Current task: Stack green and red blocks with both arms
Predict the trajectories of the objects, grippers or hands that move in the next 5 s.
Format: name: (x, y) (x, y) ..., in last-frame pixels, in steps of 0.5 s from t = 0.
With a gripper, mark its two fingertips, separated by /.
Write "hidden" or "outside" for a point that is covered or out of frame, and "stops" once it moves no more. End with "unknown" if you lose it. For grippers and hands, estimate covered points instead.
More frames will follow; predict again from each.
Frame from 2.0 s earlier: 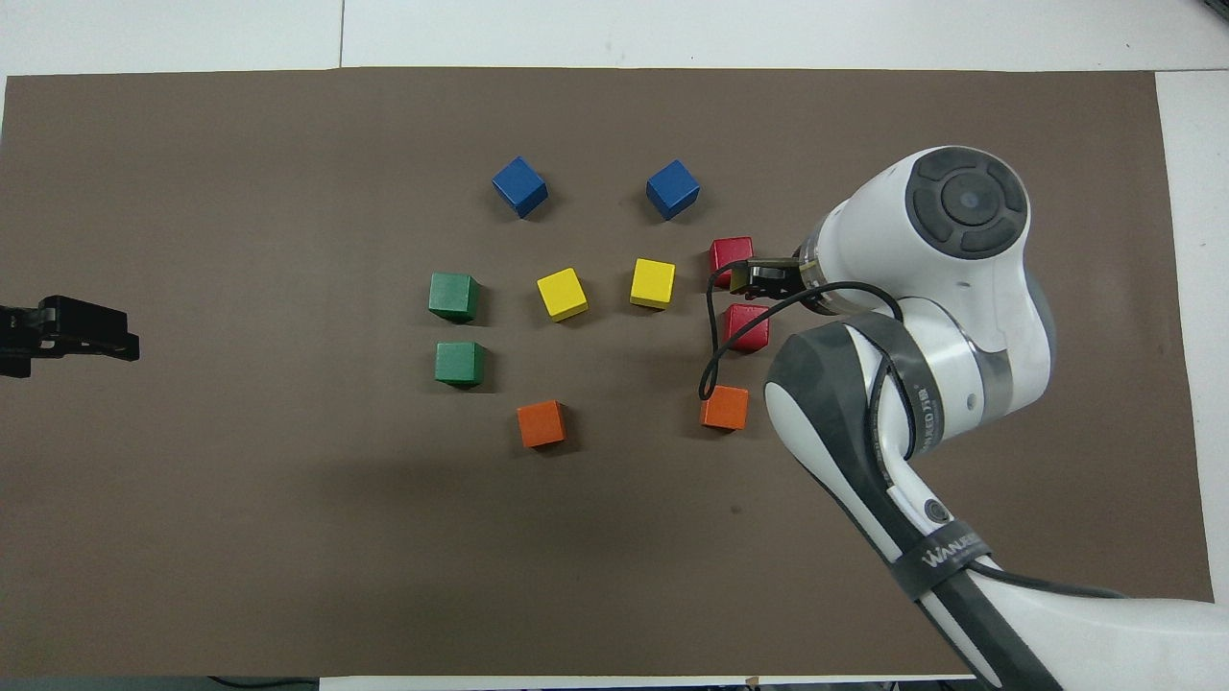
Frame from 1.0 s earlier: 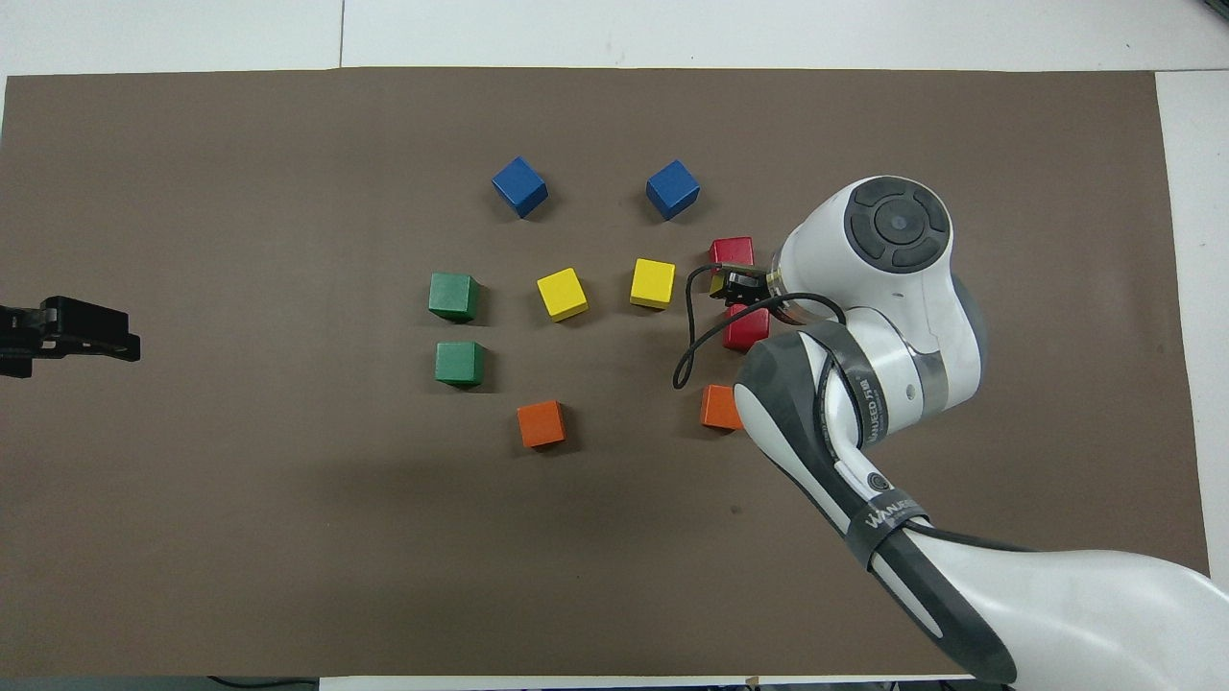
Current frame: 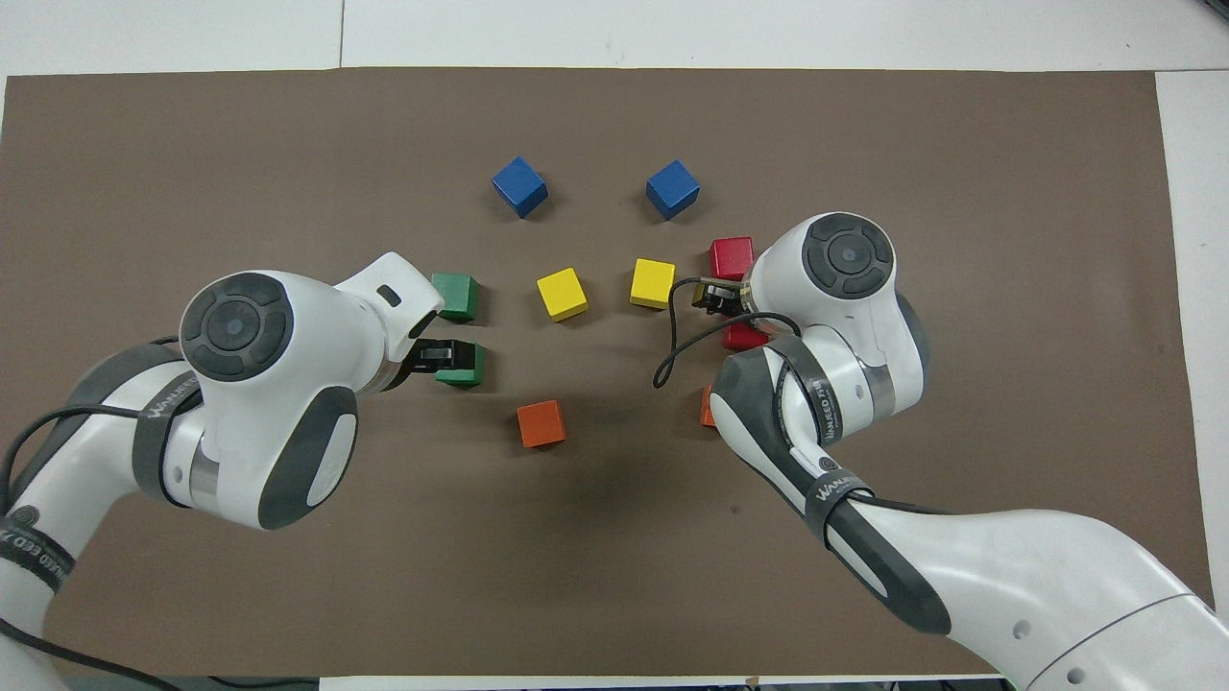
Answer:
red block: (747, 328) (752, 326) (898, 257) (955, 248) (939, 268) (937, 273) (936, 277) (935, 278) (935, 278) hidden hidden
green block: (457, 363) (457, 363) (457, 363) (458, 363) (464, 364) (386, 369) (205, 380) (159, 394) (168, 405) stops
robot's left gripper: (453, 355)/(378, 357) (487, 361)/(419, 357) (494, 363)/(428, 357) (494, 365)/(436, 359) (485, 364)/(447, 360) (394, 330)/(351, 330) (191, 368)/(145, 367) (175, 396)/(132, 395) (188, 407)/(148, 407) stops
robot's right gripper: (777, 318)/(713, 303) (762, 319)/(725, 311) (922, 235)/(878, 237) (977, 240)/(936, 247) (960, 256)/(922, 263) (957, 265)/(919, 271) (952, 269)/(915, 276) (954, 267)/(914, 274) (974, 259)/(909, 271) (959, 219)/(882, 229) (826, 236)/(750, 241)

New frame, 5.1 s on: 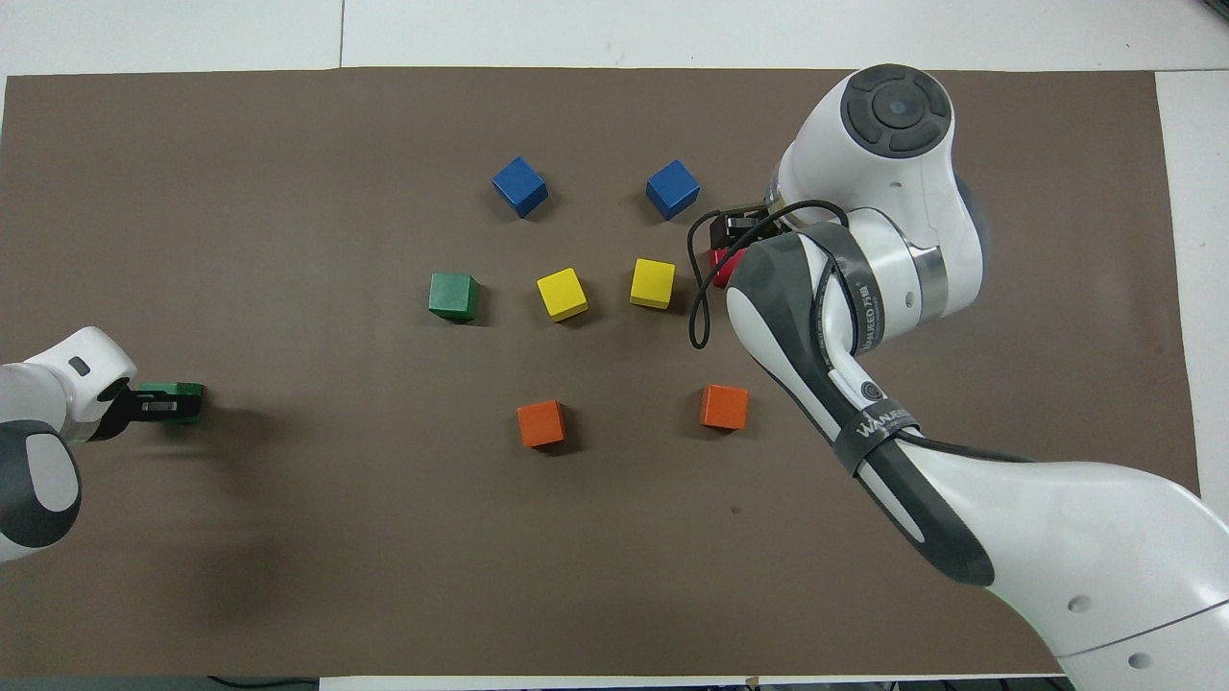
red block: (732, 261) (732, 261) (732, 261) (732, 261) (732, 261) hidden hidden (973, 262) (958, 263) stops
green block: (453, 296) (453, 296) (453, 296) (453, 296) (453, 296) (453, 296) (453, 296) (454, 294) (443, 288) (346, 271) (130, 353)
robot's left gripper: (189, 401)/(151, 402) (186, 398)/(131, 396) (209, 312)/(130, 311) (396, 286)/(321, 285) (466, 281)/(399, 276) (488, 293)/(422, 284) (495, 304)/(431, 295) (482, 308)/(445, 303) (463, 292)/(425, 288) (310, 297)/(265, 293) (147, 370)/(104, 363)
robot's right gripper: (809, 238)/(735, 243) (781, 232)/(710, 233) (773, 230)/(704, 230) (765, 249)/(699, 249) (753, 258)/(712, 258) (858, 230)/(814, 234) (974, 252)/(928, 260) (997, 257)/(954, 265) (978, 256)/(938, 263) stops

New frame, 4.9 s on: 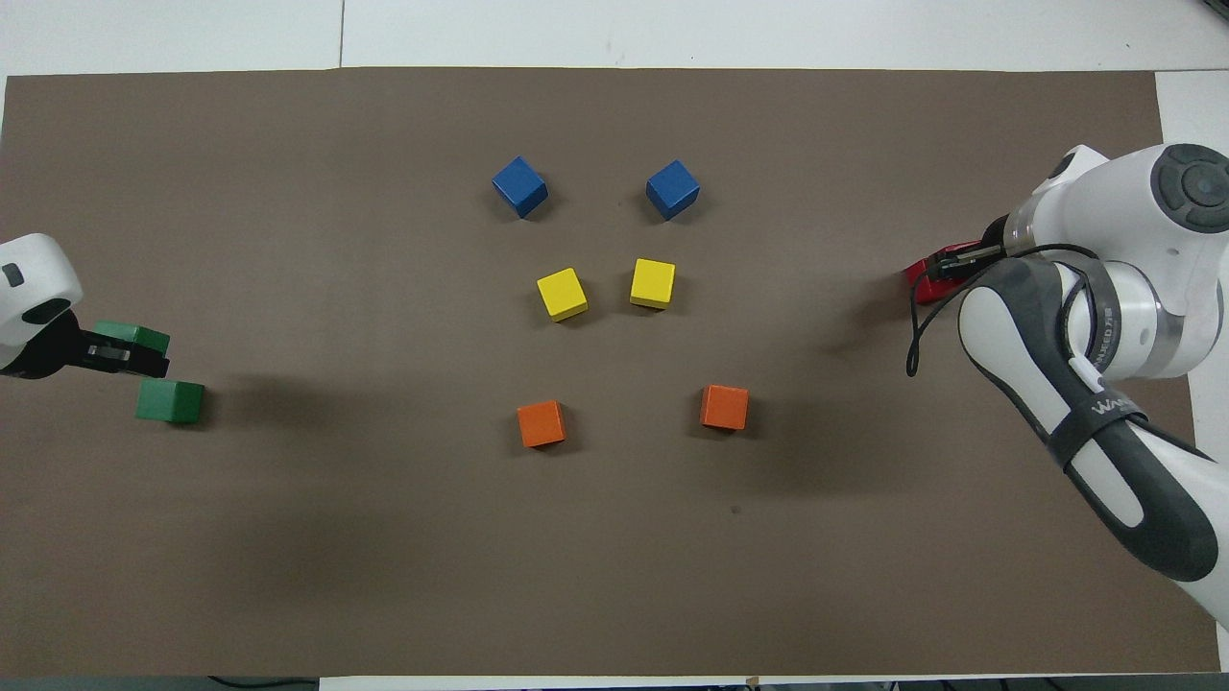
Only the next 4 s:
green block: (131, 347) (126, 375) (139, 392) stops
robot's left gripper: (159, 364)/(116, 357) (145, 390)/(104, 384) (164, 402)/(123, 396) (169, 408)/(129, 402) (176, 409)/(115, 400) (127, 372)/(52, 359) (111, 318)/(21, 334) (61, 353)/outside (88, 362)/outside
robot's right gripper: (976, 261)/(936, 268) (972, 262)/(932, 270) (971, 263)/(932, 270) (971, 262)/(932, 269) (980, 260)/(926, 270) (990, 258)/(921, 271) (1025, 258)/(947, 272) (1120, 320)/(1023, 337) (1153, 314)/(1050, 331)

